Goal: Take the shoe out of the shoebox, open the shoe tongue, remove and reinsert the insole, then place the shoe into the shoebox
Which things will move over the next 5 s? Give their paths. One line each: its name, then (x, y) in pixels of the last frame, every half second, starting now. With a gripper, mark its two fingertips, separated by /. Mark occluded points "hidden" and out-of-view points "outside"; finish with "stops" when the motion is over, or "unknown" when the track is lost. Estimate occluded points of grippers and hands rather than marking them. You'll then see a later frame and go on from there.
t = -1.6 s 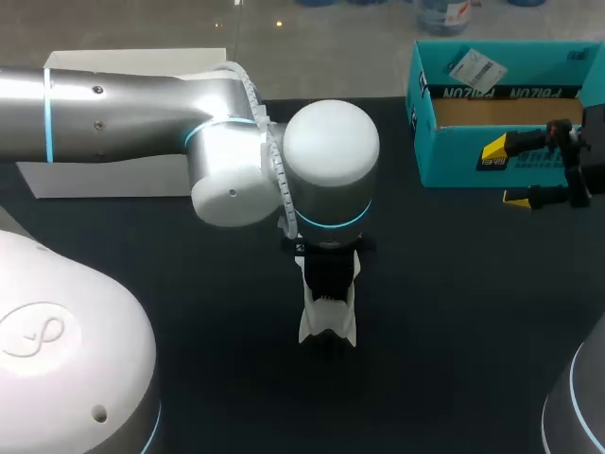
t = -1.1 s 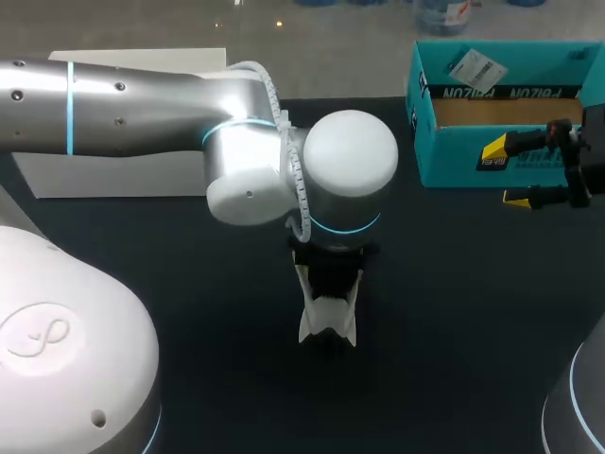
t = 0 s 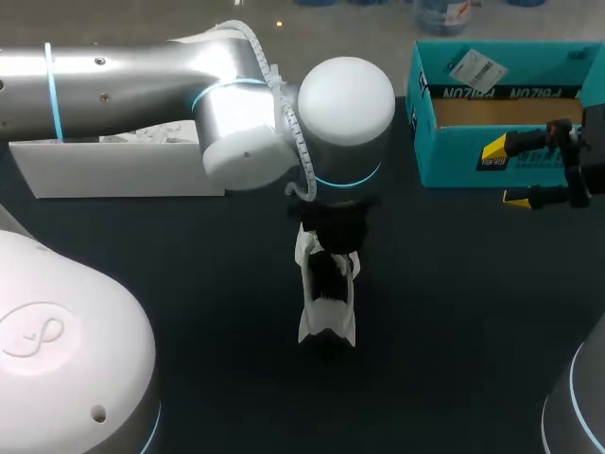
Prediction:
robot's left gripper: (347, 225)/(316, 230) (321, 241)/(320, 241) (323, 250)/(322, 250) (321, 264)/(320, 264) (316, 251)/(316, 252) (306, 262)/(306, 262) (301, 267)/(300, 267) (314, 286)/(315, 302) (328, 285)/(332, 332) (326, 296)/(325, 342) (326, 311)/(322, 357)

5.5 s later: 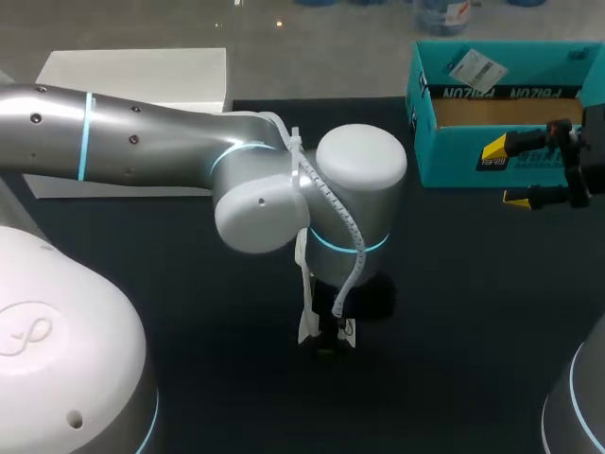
white sneaker with black logo: (327, 278) (315, 245) (307, 194) (292, 160) (245, 131) (165, 94) (112, 69) (103, 64) (91, 47) (85, 32) (91, 24)
robot's left gripper: (326, 333)/(325, 351) (327, 325)/(328, 334) (328, 259)/(330, 268) (321, 238)/(323, 248) (256, 176)/(257, 183) (179, 129)/(181, 134) (119, 100)/(121, 104) (122, 94)/(125, 98) (104, 84)/(105, 89) (80, 62)/(81, 66) (70, 59)/(68, 63)

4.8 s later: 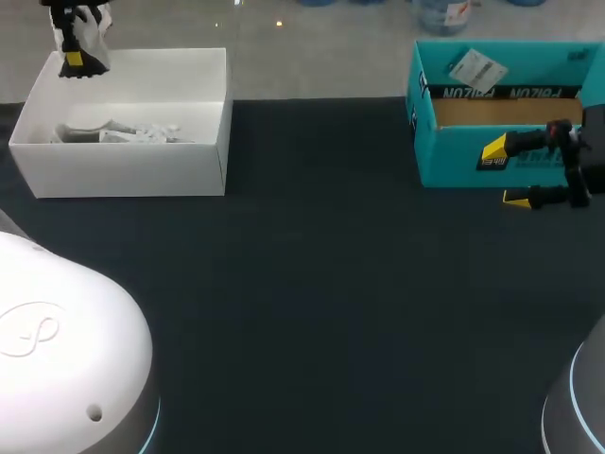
white sneaker with black logo: (83, 23) (104, 25) (111, 21) (113, 21) (119, 27) (119, 56) (129, 59) (135, 75) (142, 92) (147, 105) (147, 108)
robot's left gripper: (77, 60)/(76, 64) (71, 53)/(66, 57) (54, 46)/(45, 49) (49, 35)/(39, 35) (48, 38)/(39, 37) (50, 48)/(41, 46) (59, 52)/(50, 50) (69, 59)/(61, 57) (79, 80)/(71, 78) (87, 106)/(79, 104) (96, 105)/(73, 101)

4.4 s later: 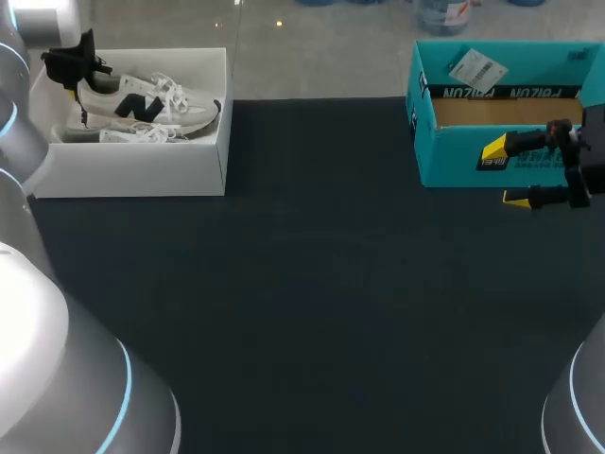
robot's left gripper: (86, 102)/(79, 100) (91, 111)/(74, 107) (92, 86)/(51, 83) (86, 82)/(44, 78) (55, 92)/(12, 90) (49, 98)/(16, 97) (53, 107)/(7, 105) (53, 118)/(24, 116) (62, 128)/(41, 125) (66, 138)/(47, 135) (70, 155)/(51, 152)

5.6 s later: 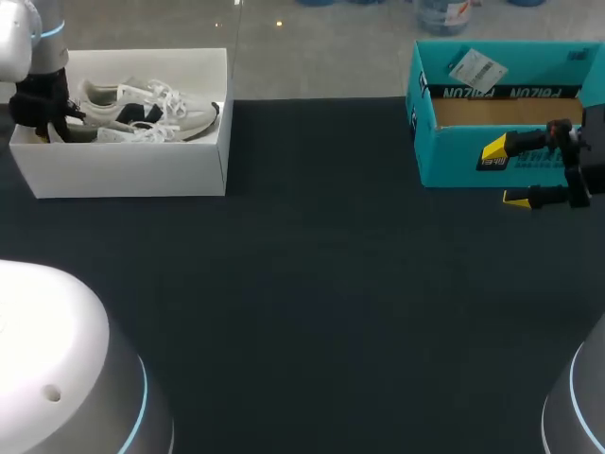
white sneaker with black logo: (127, 150) (104, 107) (95, 86) (95, 87) (99, 89) (127, 147) (153, 185) (156, 192) (185, 209) (233, 234) (264, 248)
robot's left gripper: (59, 149)/(53, 147) (32, 111)/(24, 111) (19, 91)/(11, 90) (19, 93)/(10, 92) (17, 97)/(9, 97) (38, 142)/(29, 141) (65, 180)/(55, 178) (67, 183)/(58, 181) (94, 203)/(84, 202) (135, 229)/(125, 228) (167, 236)/(158, 235)

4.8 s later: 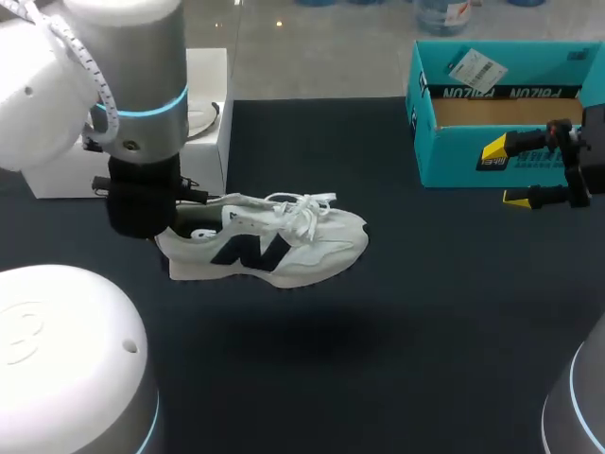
white sneaker with black logo: (261, 240) (268, 259) (275, 277) (283, 295) (284, 297) stops
robot's left gripper: (161, 236)/(151, 235) (170, 234)/(160, 233) (181, 262)/(172, 261) (197, 285)/(189, 284) (218, 294)/(193, 290) (206, 251)/(153, 261) (192, 239)/(143, 262) (169, 224)/(128, 256) (148, 233)/(118, 273) (141, 242)/(127, 283) (167, 262)/(157, 304)

